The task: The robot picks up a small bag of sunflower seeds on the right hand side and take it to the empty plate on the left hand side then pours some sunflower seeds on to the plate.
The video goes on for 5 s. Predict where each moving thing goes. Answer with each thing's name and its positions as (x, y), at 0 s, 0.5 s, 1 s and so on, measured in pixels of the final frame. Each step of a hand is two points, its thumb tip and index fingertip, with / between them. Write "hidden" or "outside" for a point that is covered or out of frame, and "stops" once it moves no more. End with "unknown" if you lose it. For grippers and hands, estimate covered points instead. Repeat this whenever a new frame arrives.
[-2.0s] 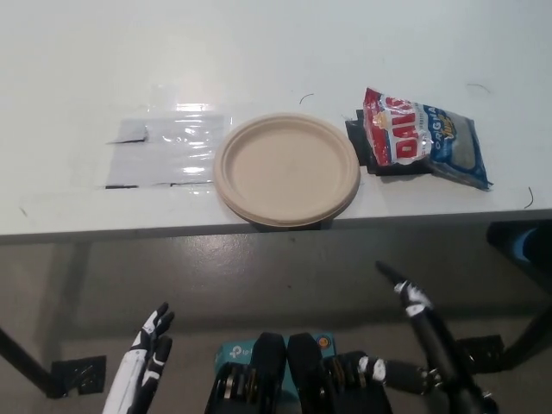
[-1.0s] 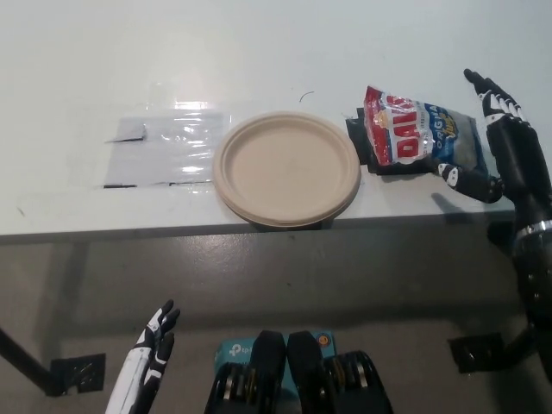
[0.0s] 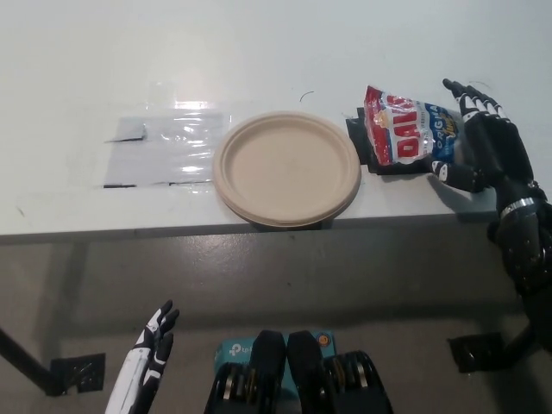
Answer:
red, white and blue sunflower seed bag: (421, 137) (421, 137) (421, 137) (421, 136) (417, 130) (421, 123) (422, 122) (416, 116) (401, 96) (388, 82) (357, 90)
left robot hand: (169, 336)/(170, 303) (168, 334)/(169, 301) (167, 332)/(168, 299) (166, 332)/(168, 299) (166, 331)/(168, 298) (166, 326)/(168, 294) (165, 325)/(165, 293) (163, 328)/(164, 295) (162, 325)/(163, 293) (161, 322)/(162, 290) (161, 319)/(162, 286)
right robot hand: (428, 162)/(446, 82) (428, 166)/(439, 86) (429, 168)/(436, 89) (430, 168)/(437, 99) (426, 163)/(427, 97) (426, 144)/(430, 97) (426, 138)/(432, 97) (419, 135)/(422, 84) (405, 117)/(397, 67) (392, 100)/(383, 51) (366, 104)/(355, 59)

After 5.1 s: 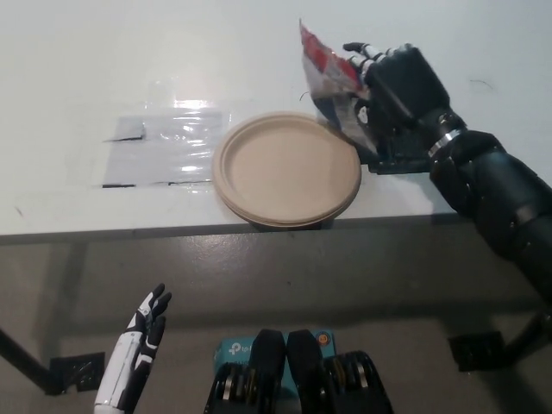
red, white and blue sunflower seed bag: (349, 92) (331, 106) (330, 112) (328, 118) (328, 118) (327, 115) (326, 113) (327, 114) (327, 114) (326, 112) (328, 108)
left robot hand: (161, 318)/(162, 285) (161, 317)/(162, 284) (161, 316)/(161, 283) (160, 315)/(161, 282) (160, 314)/(160, 281) (160, 313)/(161, 280) (160, 311)/(161, 278) (161, 311)/(162, 277) (161, 311)/(162, 277) (163, 313)/(164, 275) (167, 312)/(168, 273)
right robot hand: (360, 106)/(348, 61) (344, 118)/(328, 78) (340, 133)/(321, 87) (354, 151)/(349, 108) (354, 149)/(348, 107) (341, 146)/(339, 82) (339, 140)/(339, 66) (345, 143)/(346, 74) (339, 137)/(339, 65) (332, 144)/(330, 74) (338, 144)/(336, 89)

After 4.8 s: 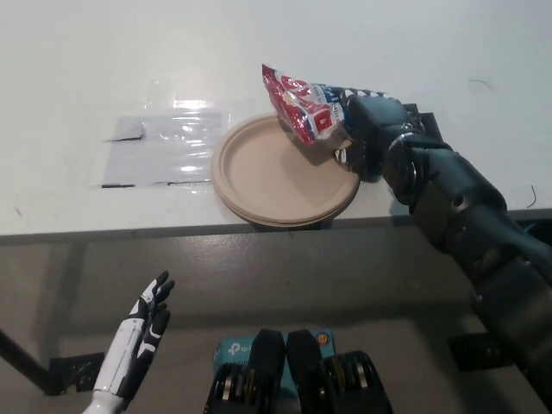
red, white and blue sunflower seed bag: (326, 112) (331, 101) (331, 89) (337, 81) (349, 82) (350, 93) (343, 100) (342, 116) (341, 127) (340, 130) (336, 121)
left robot hand: (166, 312)/(166, 273) (169, 311)/(170, 272) (171, 308)/(171, 269) (172, 305)/(173, 265) (172, 302)/(173, 262) (171, 300)/(173, 259) (169, 295)/(171, 255) (169, 292)/(172, 251) (170, 291)/(174, 250) stops
right robot hand: (335, 154)/(330, 90) (346, 126)/(347, 88) (342, 114)/(350, 79) (349, 104)/(356, 69) (364, 97)/(363, 66) (372, 104)/(363, 74) (362, 105)/(354, 77) (356, 120)/(351, 97) (356, 133)/(349, 114) (357, 137)/(348, 119) (358, 128)/(345, 112)

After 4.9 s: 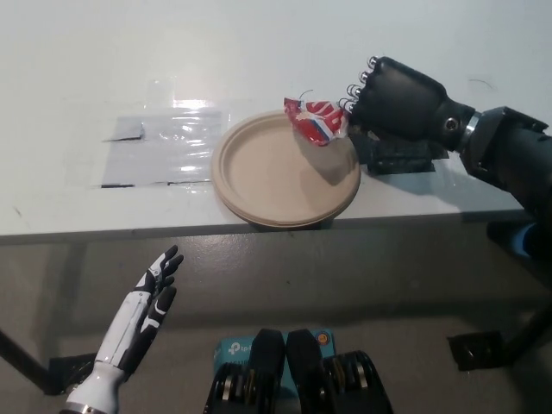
red, white and blue sunflower seed bag: (336, 122) (333, 119) (329, 131) (324, 125) (323, 116) (335, 117) (340, 129) (335, 110) (334, 94) (342, 91) (335, 106)
right robot hand: (359, 129)/(346, 112) (356, 125)/(342, 110) (349, 132)/(334, 121) (344, 128)/(329, 117) (344, 119)/(328, 110) (352, 118)/(336, 111) (354, 129)/(340, 123) (348, 110)/(332, 105) (346, 93)/(328, 88) (352, 90)/(336, 85) (343, 102)/(326, 95)

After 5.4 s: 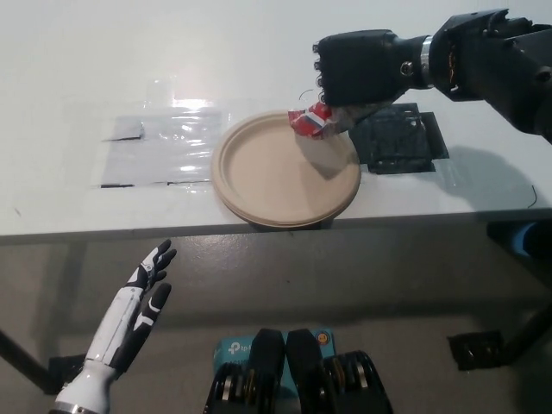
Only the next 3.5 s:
red, white and blue sunflower seed bag: (334, 110) (335, 90) (339, 131) stops
left robot hand: (166, 285)/(169, 241) (168, 285)/(170, 241) (170, 289)/(171, 246) (171, 294)/(173, 254) (175, 295)/(176, 259) (181, 283)/(182, 252) (185, 295)/(186, 265) (185, 326)/(185, 294)
right robot hand: (343, 105)/(325, 99) (347, 85)/(328, 77) (335, 126)/(300, 69) (338, 103)/(339, 33) (355, 86)/(383, 5) (375, 193)/(410, 89) (363, 321)/(409, 223) (354, 347)/(402, 254)

